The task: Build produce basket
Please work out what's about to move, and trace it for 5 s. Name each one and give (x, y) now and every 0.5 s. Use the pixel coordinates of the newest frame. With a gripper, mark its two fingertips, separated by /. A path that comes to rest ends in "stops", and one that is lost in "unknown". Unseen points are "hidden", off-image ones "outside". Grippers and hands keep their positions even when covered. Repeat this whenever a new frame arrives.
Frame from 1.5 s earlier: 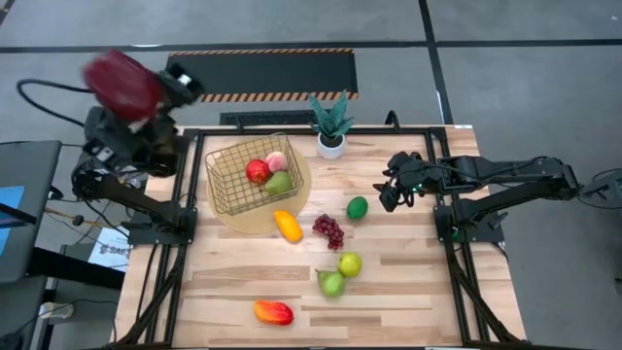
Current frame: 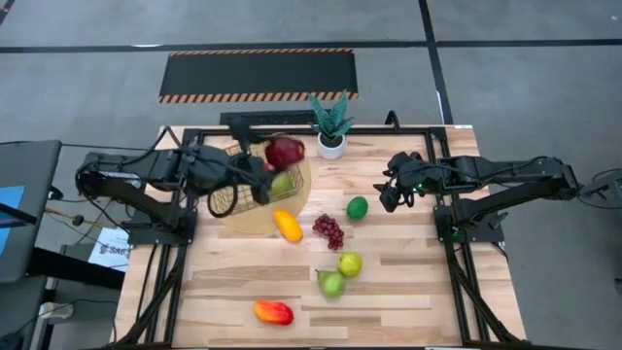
dark red apple: (285, 153) (280, 144) (275, 135) (278, 134) (286, 141) hidden hidden hidden (226, 178) hidden hidden
robot's left gripper: (282, 138)/(288, 162) (287, 129)/(286, 144) (285, 128)/(287, 144) (261, 126)/(284, 136) (259, 144)/(276, 150) (220, 154)/(237, 163) (223, 167)/(232, 183) (225, 168)/(224, 185) (230, 160)/(222, 175) (242, 155)/(231, 168) (239, 160)/(227, 172)

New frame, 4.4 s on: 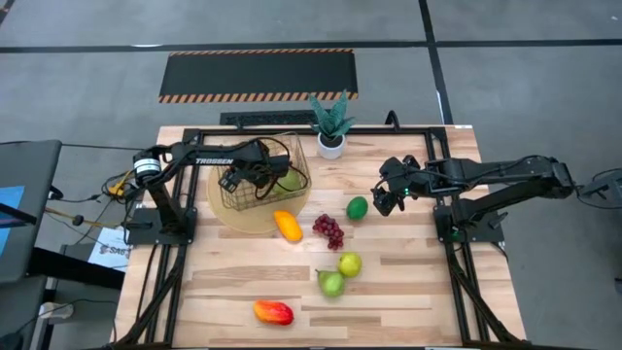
robot's left gripper: (243, 156)/(232, 169) (240, 159)/(229, 171) (241, 158)/(229, 171) (243, 157)/(230, 171) (241, 148)/(230, 164) (257, 142)/(256, 164) (315, 149)/(321, 170) (342, 169)/(350, 188) (350, 200)/(349, 222) (351, 240)/(344, 260) (342, 265)/(339, 288)
robot's right gripper: (370, 191)/(380, 178) (370, 191)/(380, 178) (370, 191)/(380, 178) (372, 191)/(382, 178) (372, 191)/(382, 178) (371, 192)/(381, 179) (382, 204)/(394, 194) (393, 222)/(407, 215) (397, 230)/(411, 223) (397, 230)/(410, 223) (398, 235)/(411, 226)

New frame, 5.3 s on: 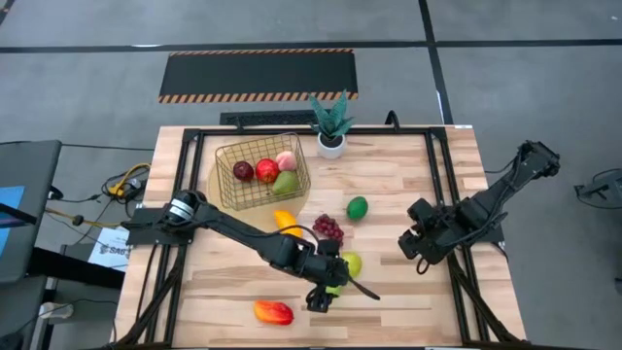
bright green pear: (331, 283) (331, 283) (331, 283) (330, 282) hidden hidden (348, 252) (346, 232) (304, 246) (212, 266) (91, 240)
robot's left gripper: (341, 272)/(337, 295) (337, 270)/(331, 294) (337, 268)/(330, 294) (334, 270)/(327, 295) (328, 268)/(323, 290) (326, 267)/(323, 288) (347, 254)/(349, 277) (351, 216)/(357, 237) (340, 205)/(309, 217) (233, 257)/(163, 271) (71, 174)/(21, 221)

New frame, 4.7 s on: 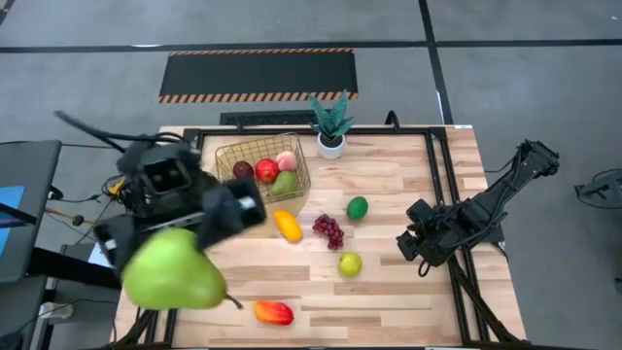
bright green pear: (175, 272) (49, 224) (103, 277) (243, 296) (296, 270) (291, 223) (283, 188) (283, 171) (284, 156) (256, 148) (239, 172)
robot's left gripper: (193, 249)/(124, 271) (44, 189)/(0, 236) (103, 253)/(49, 285) (310, 313)/(270, 341) (309, 258)/(298, 289) (302, 201)/(299, 229) (288, 178)/(289, 205) (281, 160)/(295, 182) (276, 149)/(297, 161) (252, 139)/(273, 150) (229, 170)/(247, 179)

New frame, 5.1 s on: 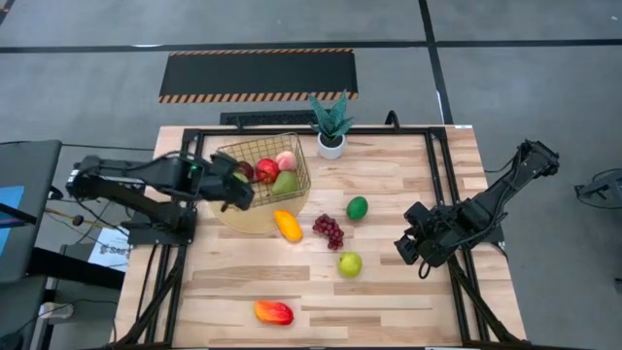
bright green pear: (236, 178) hidden hidden (245, 194) (244, 194) (245, 196) (249, 199) stops
robot's left gripper: (232, 175)/(250, 186) (244, 172)/(258, 184) (246, 177)/(258, 191) (248, 182)/(260, 196) (247, 181)/(259, 196) (247, 177)/(262, 194) (256, 168)/(271, 186) (313, 202)/(323, 222) (344, 242)/(353, 265) (344, 247)/(356, 268) (340, 246)/(351, 266)
robot's right gripper: (394, 245)/(405, 234) (394, 245)/(405, 234) (394, 245)/(405, 234) (394, 245)/(405, 234) (394, 245)/(405, 234) (394, 245)/(405, 234) (394, 246)/(404, 236) (399, 256)/(409, 245) (401, 259)/(411, 248) (404, 263)/(413, 251) (395, 264)/(405, 252)

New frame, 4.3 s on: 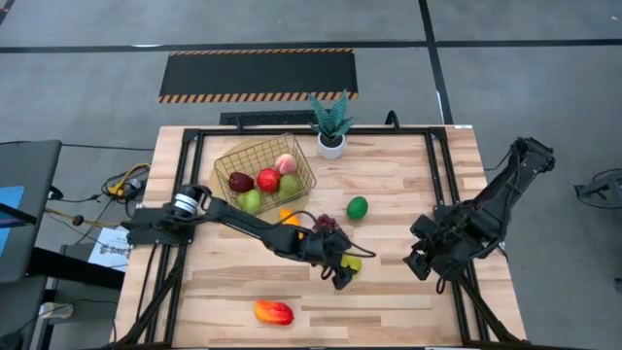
robot's left gripper: (346, 250)/(357, 271) (340, 243)/(352, 264) (340, 249)/(351, 269) (336, 253)/(347, 274) (333, 253)/(343, 274) (339, 252)/(349, 274) (345, 244)/(353, 268) (343, 248)/(351, 271) (344, 247)/(352, 270) (340, 250)/(348, 273) (334, 252)/(340, 272)
robot's right gripper: (403, 262)/(412, 250) (403, 262)/(412, 250) (376, 270)/(386, 257) (358, 271)/(366, 257) (350, 268)/(357, 252) (363, 269)/(368, 252) (378, 266)/(383, 250) (373, 268)/(381, 252) (365, 263)/(373, 247) (354, 264)/(360, 247) (364, 261)/(370, 244)

